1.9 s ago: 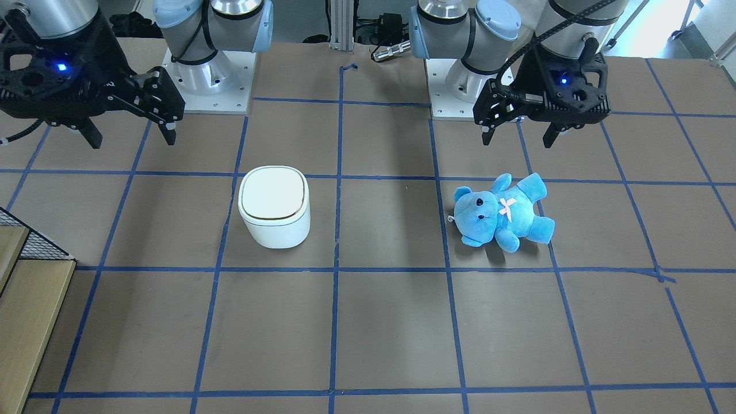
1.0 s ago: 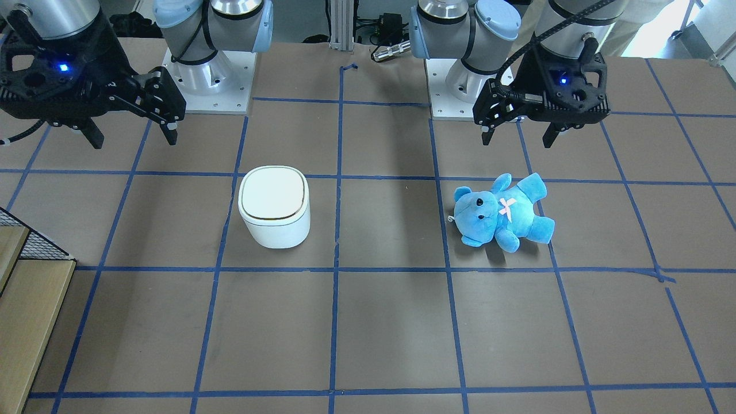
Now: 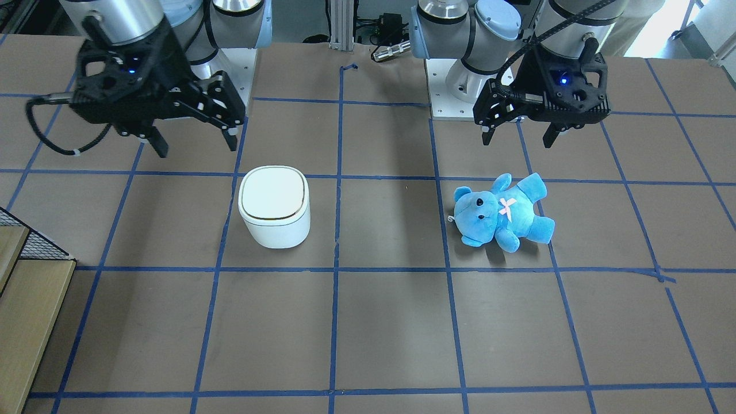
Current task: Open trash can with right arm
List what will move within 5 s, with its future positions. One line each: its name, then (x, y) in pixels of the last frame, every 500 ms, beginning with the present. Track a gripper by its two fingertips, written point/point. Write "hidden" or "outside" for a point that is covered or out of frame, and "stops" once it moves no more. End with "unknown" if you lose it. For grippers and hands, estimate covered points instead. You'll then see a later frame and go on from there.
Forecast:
robot's right gripper: (229, 147)/(165, 153) (310, 170)/(257, 171) (303, 170)/(285, 173) (275, 167)/(270, 168) (262, 170)/(262, 170) (266, 186)/(266, 186) (268, 194)/(268, 194) (269, 199)/(269, 200) (270, 205)/(270, 205) (266, 196)/(265, 196) (260, 182)/(257, 182)

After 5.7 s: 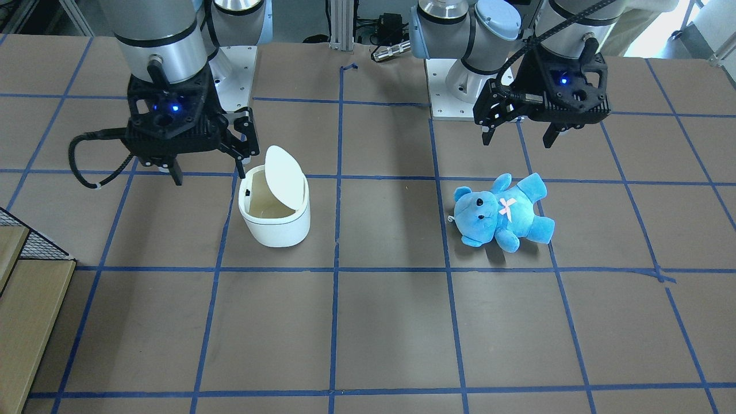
robot's right gripper: (239, 174)/(182, 180) (193, 169)/(123, 174) (153, 167)/(80, 174) (131, 166)/(61, 174) (136, 165)/(66, 171) (177, 170)/(111, 174) (214, 169)/(151, 174) (188, 165)/(120, 173) (166, 161)/(99, 169) (157, 145)/(86, 152) (193, 130)/(123, 137)

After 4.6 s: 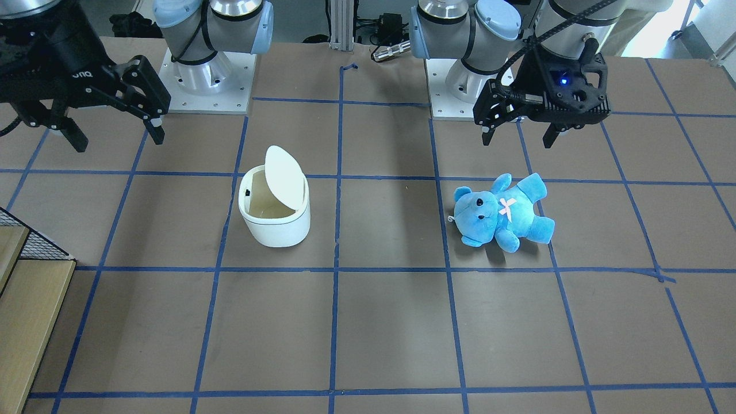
robot's right gripper: (160, 142)/(88, 148) (196, 130)/(126, 137) (199, 142)/(134, 149) (200, 147)/(134, 154) (189, 147)/(121, 152) (191, 140)/(125, 144) stops

